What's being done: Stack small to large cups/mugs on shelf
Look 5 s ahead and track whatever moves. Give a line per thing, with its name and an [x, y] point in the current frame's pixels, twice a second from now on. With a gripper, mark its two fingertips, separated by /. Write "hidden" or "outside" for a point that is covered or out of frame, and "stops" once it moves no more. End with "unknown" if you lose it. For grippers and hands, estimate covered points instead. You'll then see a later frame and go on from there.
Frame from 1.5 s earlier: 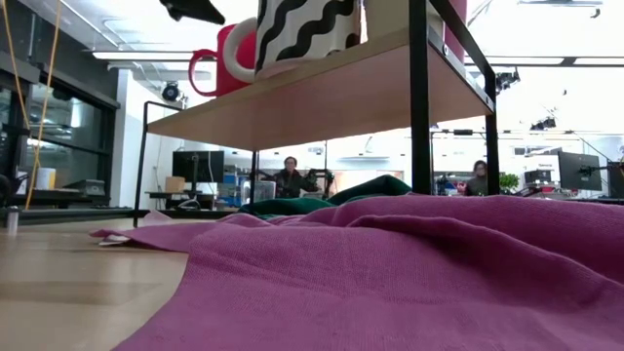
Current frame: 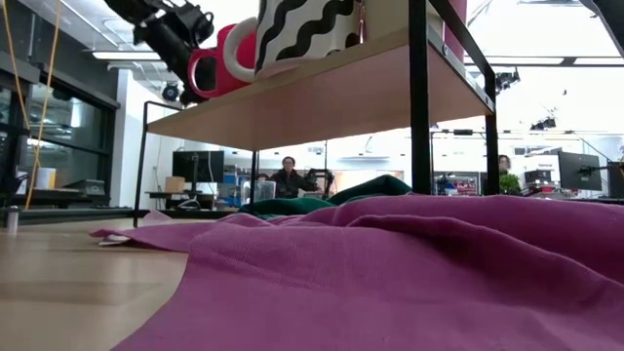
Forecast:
clear glass mug: [260, 198] [260, 198] [260, 198] [260, 198] [260, 198] [259, 197] [255, 190] [253, 181] hidden hidden [212, 59]
left gripper: [206, 118]/[237, 112] [216, 137]/[240, 131] [226, 156]/[242, 150] [233, 171]/[245, 165] [235, 181]/[247, 174] [237, 187]/[249, 181] [239, 186]/[248, 181] [240, 163]/[246, 159] [231, 114]/[237, 111] [222, 103]/[228, 101] [209, 75]/[215, 74]

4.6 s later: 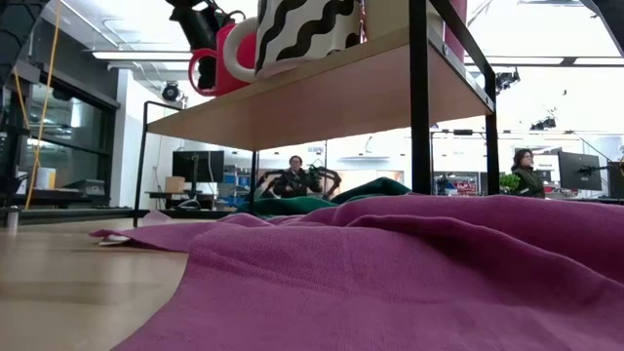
clear glass mug: hidden [212, 59] [207, 46] [197, 35] [182, 37] [174, 47] [183, 52] [191, 57] [196, 66] [197, 79] [195, 82]
left gripper: [220, 100]/[226, 98] [207, 68]/[212, 67] [207, 43]/[213, 42] [204, 28]/[211, 28] [187, 31]/[195, 30] [175, 38]/[184, 37] [183, 43]/[192, 42] [191, 49]/[200, 48] [198, 59]/[207, 58] [201, 72]/[209, 71] [200, 75]/[209, 74]

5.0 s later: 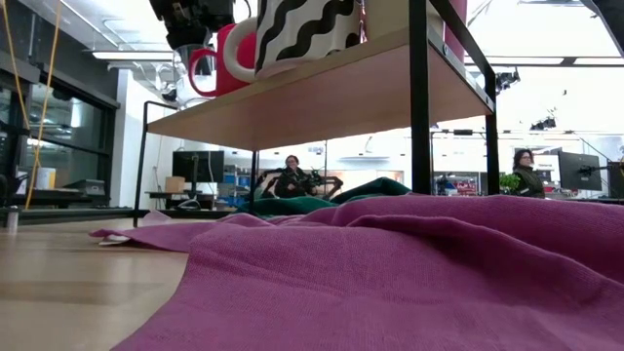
left gripper: [200, 75]/[209, 74] [201, 77]/[210, 75] [206, 83]/[215, 73] [206, 76]/[218, 64] [197, 41]/[221, 30] [189, 14]/[223, 4] outside outside outside outside outside

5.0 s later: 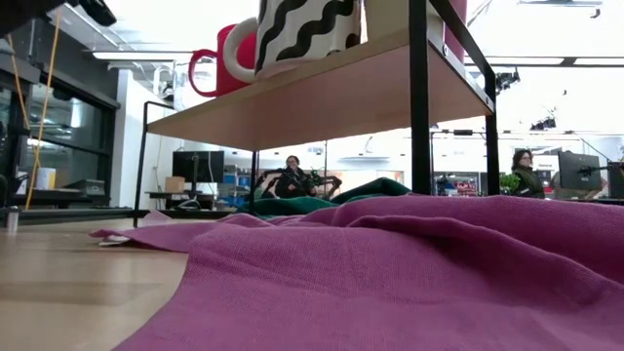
left gripper: outside [153, 11]/[148, 8] [161, 37]/[156, 35] [166, 59]/[161, 57] [157, 37]/[152, 33] [145, 22]/[139, 17] [129, 22]/[122, 17] [115, 24]/[106, 18] [114, 33]/[105, 28] [113, 42]/[104, 36] [113, 42]/[104, 36]

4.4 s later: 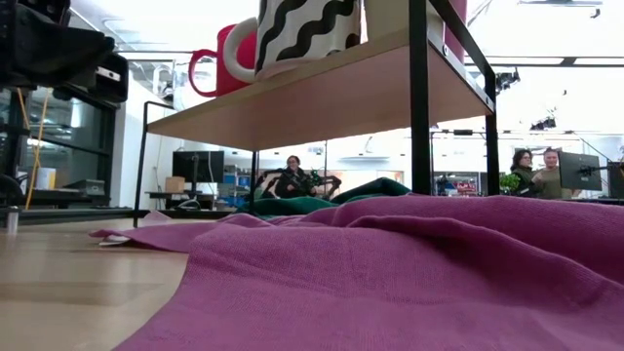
right gripper: outside outside outside outside outside outside outside outside [503, 72]/[501, 78] [503, 89]/[501, 93] [497, 92]/[496, 97]

